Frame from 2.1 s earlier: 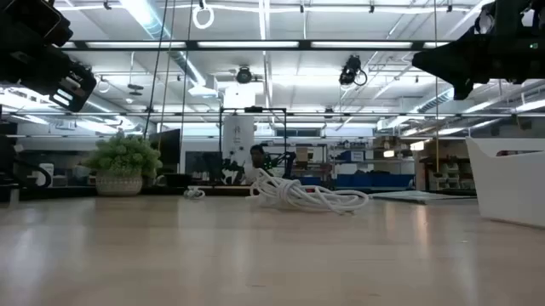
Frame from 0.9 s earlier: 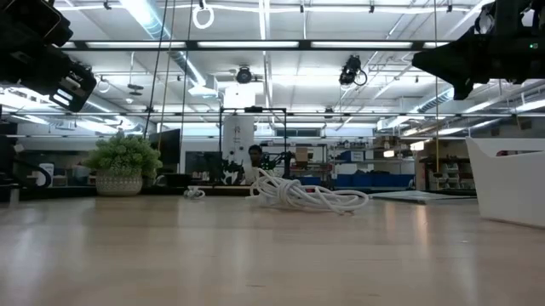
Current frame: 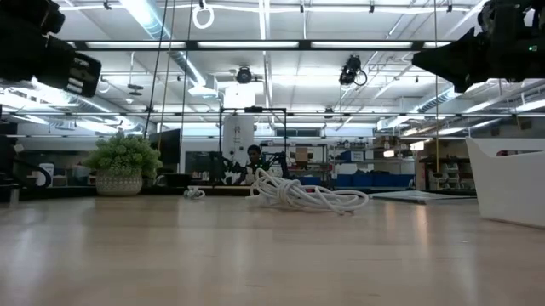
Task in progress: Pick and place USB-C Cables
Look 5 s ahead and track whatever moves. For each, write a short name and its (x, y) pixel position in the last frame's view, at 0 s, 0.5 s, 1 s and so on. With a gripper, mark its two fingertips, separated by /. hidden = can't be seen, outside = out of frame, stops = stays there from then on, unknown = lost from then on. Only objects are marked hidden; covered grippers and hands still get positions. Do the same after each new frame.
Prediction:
robot's left gripper: (70, 60)/(42, 49) (77, 19)/(50, 3) (91, 22)/(68, 7) stops
robot's right gripper: (411, 59)/(411, 61) (420, 32)/(420, 37) (394, 40)/(394, 43) (356, 68)/(356, 70) (333, 125)/(332, 128) (313, 154)/(313, 155) (294, 147)/(297, 146) (279, 177)/(284, 172) (293, 198)/(300, 194) (295, 198)/(298, 195) (294, 193)/(294, 190)

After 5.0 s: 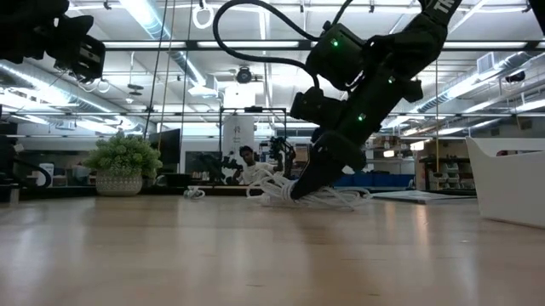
large white cable bundle: (307, 192) (330, 138) (371, 79) (433, 61) (490, 63) (533, 119) hidden hidden hidden hidden hidden
robot's right gripper: (293, 193)/(293, 191) (317, 137)/(315, 139) (351, 80)/(353, 89) (397, 69)/(403, 83) (496, 43)/(504, 56) outside outside outside outside (340, 61)/(355, 76) (283, 121)/(295, 127)

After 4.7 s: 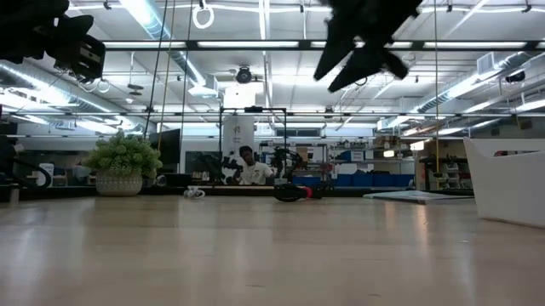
black cable bundle with red tie: (298, 193) (298, 193) (298, 193) (298, 193) (298, 193) (301, 188) (310, 177) (324, 160) (358, 125) (392, 90) (478, 71)
robot's right gripper: (315, 81)/(329, 91) (271, 138)/(282, 144) (276, 156)/(282, 156) (291, 167)/(291, 165) (294, 175)/(291, 172) (312, 195)/(302, 191) (308, 196)/(304, 194) (327, 159)/(325, 158) (345, 116)/(342, 116) (365, 90)/(364, 88) (485, 75)/(488, 75)

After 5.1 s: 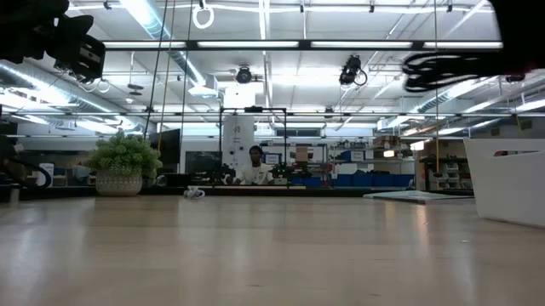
black cable bundle with red tie: (498, 68) (535, 109) (530, 128) (538, 145) (536, 150) stops
robot's left gripper: (91, 24)/(69, 9) (91, 24)/(69, 9) (91, 24)/(69, 9) (91, 24)/(69, 9) (91, 24)/(69, 9) (91, 24)/(69, 9) (91, 24)/(69, 9) (91, 24)/(69, 8) (109, 28)/(94, 9) (89, 58)/(74, 39) (34, 74)/(8, 60)
robot's right gripper: (516, 75)/(521, 74) outside outside outside outside (450, 111)/(475, 115) (294, 89)/(310, 97) (249, 69)/(262, 75) (275, 51)/(281, 56) (312, 40)/(319, 42) (313, 23)/(319, 27)

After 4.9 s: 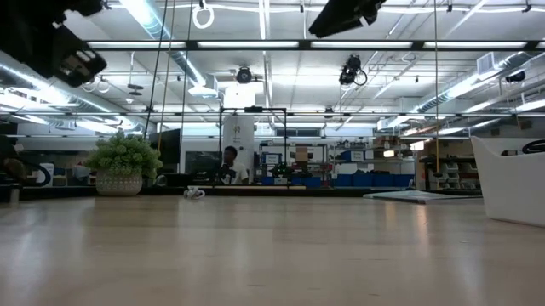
black looped cable: hidden hidden hidden hidden hidden (183, 96) (357, 44) (463, 37) (519, 58) hidden hidden
robot's left gripper: (48, 75)/(25, 61) outside outside outside outside (191, 115)/(169, 123) (364, 43)/(360, 54) (467, 27)/(473, 46) outside outside outside
robot's right gripper: (310, 32)/(317, 35) (320, 7)/(324, 15) (323, 18)/(328, 25) (323, 27)/(328, 34) (327, 31)/(331, 37) (359, 29)/(360, 41) (401, 4)/(401, 21) outside/(409, 4) outside outside outside

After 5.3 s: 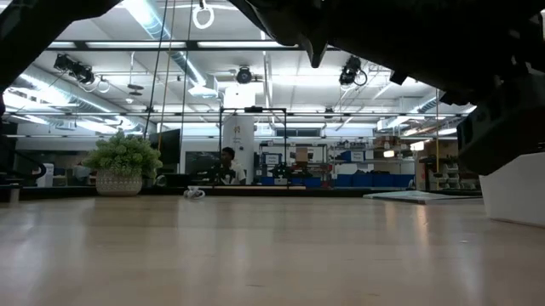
robot's left gripper: outside outside (445, 98)/(445, 99) (334, 140)/(333, 140) (253, 137)/(253, 137) (213, 156)/(212, 157) (191, 162)/(201, 164) (183, 176)/(198, 177) (186, 187)/(199, 188) (201, 178)/(202, 180) (198, 185)/(191, 188)

